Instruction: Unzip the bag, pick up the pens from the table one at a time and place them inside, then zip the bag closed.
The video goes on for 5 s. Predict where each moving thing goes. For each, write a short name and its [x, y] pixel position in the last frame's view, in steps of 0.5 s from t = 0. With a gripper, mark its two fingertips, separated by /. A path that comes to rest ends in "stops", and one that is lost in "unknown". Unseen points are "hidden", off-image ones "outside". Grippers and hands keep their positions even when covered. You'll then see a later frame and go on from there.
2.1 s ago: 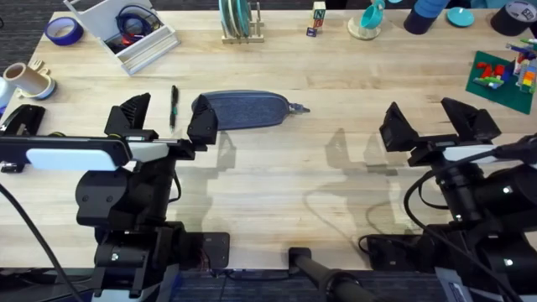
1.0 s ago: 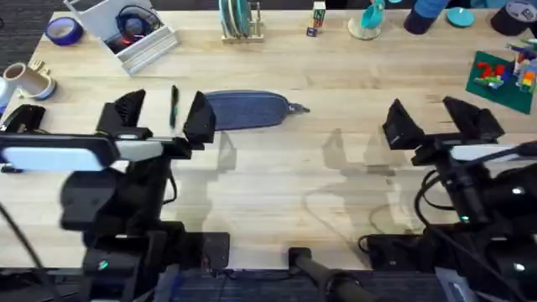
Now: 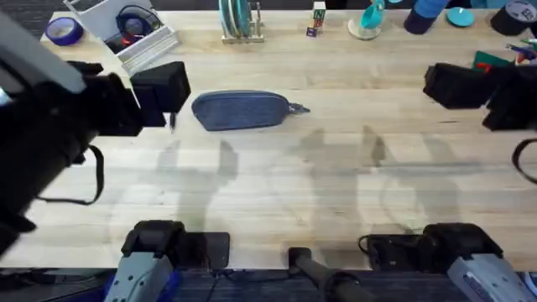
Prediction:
robot's left gripper: [101, 65]/[167, 64] [121, 75]/[180, 74] [140, 85]/[192, 84] [139, 81]/[192, 83] [137, 64]/[182, 74] [168, 59]/[192, 82] [187, 79]/[198, 109] [191, 88]/[201, 114] [193, 88]/[201, 110] [204, 98]/[204, 99] [204, 99]/[204, 99]
robot's right gripper: [435, 68]/[493, 69] [421, 62]/[475, 64] [410, 69]/[460, 71] stops

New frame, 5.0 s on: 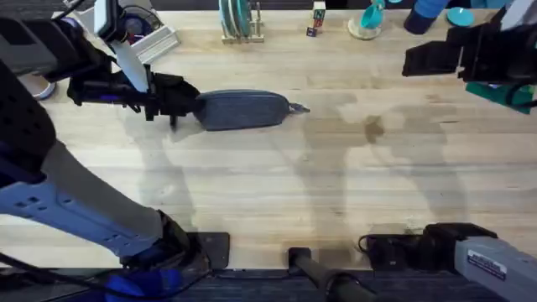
robot's right gripper: [410, 69]/[460, 71] [412, 56]/[463, 56] [388, 69]/[430, 49] [363, 73]/[390, 46] [358, 71]/[381, 40] [343, 80]/[361, 51] [328, 92]/[342, 62] [318, 96]/[329, 67] [310, 99]/[319, 72] [303, 106]/[311, 80] [295, 113]/[301, 88]

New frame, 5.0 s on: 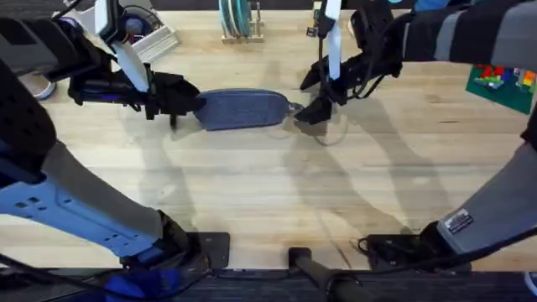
robot's right gripper: [295, 113]/[301, 88] [292, 116]/[297, 91] [291, 115]/[296, 93] [293, 104]/[293, 104] [293, 104]/[293, 104] [295, 103]/[295, 103] [296, 94]/[296, 94] [288, 95]/[288, 95] [272, 92]/[272, 92] [252, 84]/[252, 84] [233, 78]/[233, 78]

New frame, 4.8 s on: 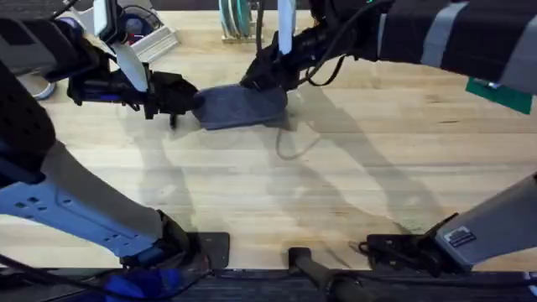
robot's left gripper: [203, 96]/[203, 96] [202, 96]/[202, 97] [202, 97]/[202, 97] [202, 97]/[202, 97] [202, 97]/[202, 97] [202, 97]/[202, 97] [203, 96]/[203, 96] [203, 96]/[203, 96] [198, 83]/[207, 110] [197, 81]/[206, 109] [181, 62]/[191, 89]
robot's right gripper: [241, 79]/[241, 79] [223, 87]/[223, 87] [219, 86]/[219, 86] [211, 87]/[211, 87] [203, 89]/[203, 89] [198, 94]/[198, 94] [191, 106]/[199, 88] [190, 110]/[202, 81] [194, 105]/[206, 77] [203, 86]/[218, 60] [207, 63]/[229, 38]

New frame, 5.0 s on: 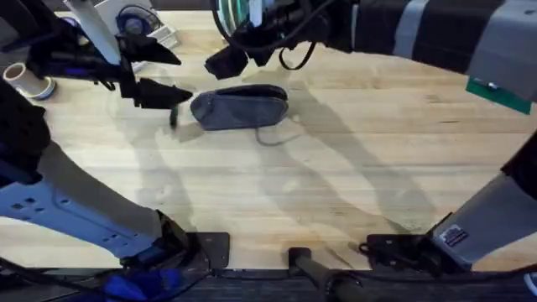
robot's left gripper: [181, 62]/[191, 89] [176, 55]/[186, 81] [177, 49]/[199, 67] [153, 54]/[191, 71] [155, 96]/[200, 112] [149, 98]/[199, 117] stops
robot's right gripper: [207, 63]/[229, 38] [212, 49]/[237, 25] [226, 42]/[254, 19] [253, 52]/[280, 25] [269, 78]/[293, 48] [276, 77]/[290, 55] [285, 68]/[285, 68] [288, 71]/[288, 71] [286, 73]/[286, 73] [279, 77]/[279, 77] [274, 85]/[274, 85]

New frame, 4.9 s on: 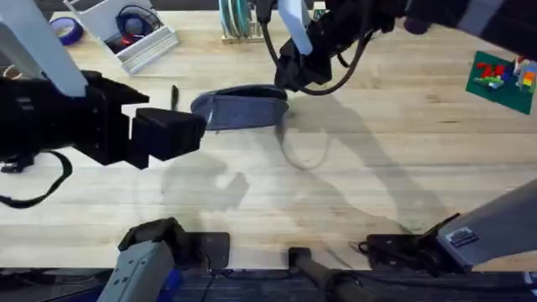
robot's right gripper: [275, 82]/[275, 82] [269, 92]/[269, 92] [265, 96]/[265, 96] [260, 101]/[260, 101] [259, 114]/[258, 90] [259, 119]/[258, 87] [259, 119]/[258, 87] [263, 108]/[263, 72] [275, 100]/[280, 59] [293, 89]/[313, 46] [323, 99]/[352, 64]

